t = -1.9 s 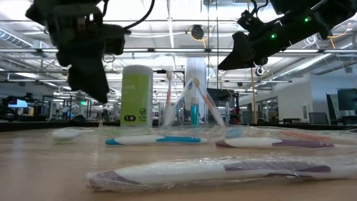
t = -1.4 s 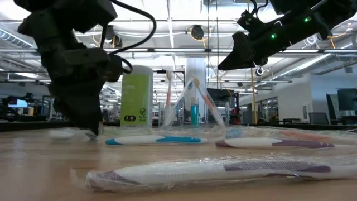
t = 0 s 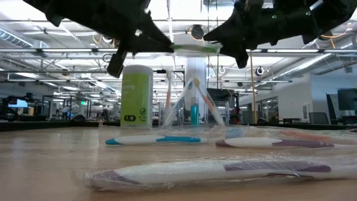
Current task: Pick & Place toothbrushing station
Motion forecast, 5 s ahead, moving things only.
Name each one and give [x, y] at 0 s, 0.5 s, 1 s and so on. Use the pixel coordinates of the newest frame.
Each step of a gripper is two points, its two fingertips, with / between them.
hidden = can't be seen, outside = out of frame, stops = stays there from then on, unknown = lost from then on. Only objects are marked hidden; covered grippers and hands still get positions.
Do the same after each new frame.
green wrapped toothbrush: [195, 50] [199, 37] [198, 37] [205, 32] [211, 41] [212, 41] [213, 35] [214, 29] [207, 60] [205, 90] [209, 96]
robot's left gripper: [176, 49]/[175, 51] [184, 30]/[184, 32] [187, 28]/[186, 31] [201, 21]/[199, 24] [204, 27]/[203, 31] [204, 25]/[203, 29] [204, 12]/[199, 31] outside outside [156, 22]/[156, 16] [159, 19]/[159, 13]
robot's right gripper: [205, 40]/[206, 48] [195, 26]/[194, 37] [191, 21]/[189, 34] [191, 22]/[189, 34] [191, 32]/[190, 36] [192, 33]/[191, 36] [192, 35]/[192, 36] [198, 14]/[198, 14] [196, 57]/[196, 57] [195, 84]/[195, 84] [196, 86]/[197, 87]

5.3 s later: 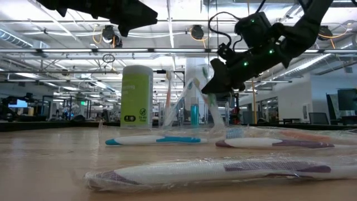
green wrapped toothbrush: [213, 99] [222, 100] stops
blue wrapped toothbrush: [172, 138] [172, 138] [172, 138] [172, 138] [172, 138] [172, 138] [172, 138] [172, 138] [172, 136] [171, 88] [173, 30]
robot's left gripper: [158, 22]/[158, 16] [157, 24]/[157, 18] [157, 24]/[157, 17] [150, 38]/[150, 31] [143, 38]/[142, 29] [166, 53]/[164, 42] [202, 93]/[203, 83] [219, 132]/[222, 128] [204, 147]/[205, 147] [196, 90]/[196, 90] [188, 7]/[188, 7]
robot's right gripper: [205, 89]/[207, 90] [219, 91]/[220, 91] [220, 92]/[222, 92] [226, 86]/[232, 86] [240, 86]/[246, 89] [241, 82]/[245, 88] [238, 79]/[242, 85] stops

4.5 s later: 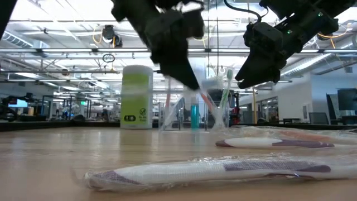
blue wrapped toothbrush: [171, 88] [173, 30] [176, 45] [178, 78] [173, 98] [175, 103] stops
robot's left gripper: [196, 90]/[196, 90] [188, 7]/[188, 7] [183, 23]/[183, 23] [185, 55]/[185, 55] [180, 78]/[180, 78] [176, 88]/[176, 88] [171, 86]/[176, 86] [171, 48]/[175, 46] [127, 18]/[114, 4] [84, 66]/[51, 51] outside

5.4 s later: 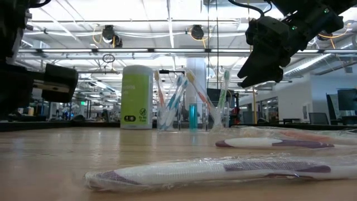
teal mouthwash bottle: hidden [78, 65] [157, 54] [180, 57] [184, 58] [187, 57] [188, 56] [190, 55] hidden hidden hidden
robot's left gripper: outside [37, 110]/[7, 115] [168, 47]/[161, 55] [176, 54]/[171, 61] [179, 56]/[173, 62] [183, 52]/[179, 59] [182, 52]/[179, 58] [180, 51]/[176, 60] [163, 22]/[164, 23] [183, 6]/outside [194, 5]/outside
robot's right gripper: [239, 75]/[243, 83] [239, 75]/[242, 83] [226, 66]/[230, 74] [193, 50]/[195, 60] [191, 52]/[193, 62] [191, 58]/[194, 64] [193, 61]/[194, 63] [193, 63]/[194, 65] [201, 32]/[201, 36] [202, 4]/[202, 8] [197, 8]/[197, 12]

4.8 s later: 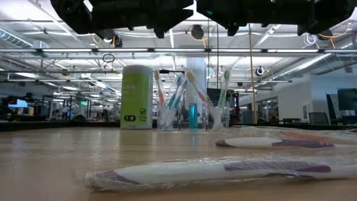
teal mouthwash bottle: hidden hidden hidden [193, 2] [193, 3] [194, 5] [183, 34] [171, 67] [166, 71] [169, 68] [171, 66]
robot's left gripper: [193, 13]/[193, 2] [194, 3]/outside outside outside outside outside [185, 61]/[185, 57] [174, 73]/[173, 70] [169, 77]/[168, 75] [171, 76]/[171, 74] [175, 71]/[175, 69]
robot's right gripper: [197, 6]/[198, 10] [197, 1]/[197, 6] outside/[191, 1] outside/[183, 2] outside/[183, 4] [184, 22]/[186, 28] [210, 41]/[210, 46] [185, 26]/[183, 32] [170, 42]/[171, 46] [174, 50]/[175, 54] [171, 47]/[172, 51]

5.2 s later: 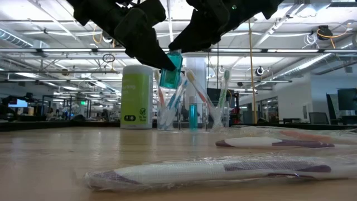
teal mouthwash bottle: [171, 66] [172, 66] [172, 66] [177, 73] [182, 65] [191, 69] [197, 79] [197, 85] [198, 90] [204, 100] [200, 97]
robot's left gripper: [175, 71]/[175, 70] [175, 71]/[175, 70] [175, 71]/[175, 69] [170, 73]/[171, 71] [136, 64]/[132, 63] [129, 41]/[127, 37] [129, 42]/[128, 38] [129, 42]/[127, 38] [129, 41]/[128, 37] [130, 41]/[129, 37] [131, 40]/[130, 35]
robot's right gripper: [172, 49]/[173, 52] [173, 51]/[173, 53] [173, 51]/[174, 53] [176, 56]/[176, 57] [181, 58]/[182, 59] [190, 52]/[192, 53] [194, 61]/[196, 62] [195, 64]/[197, 66] [196, 73]/[198, 74] [202, 83]/[204, 84] [204, 86]/[205, 87]

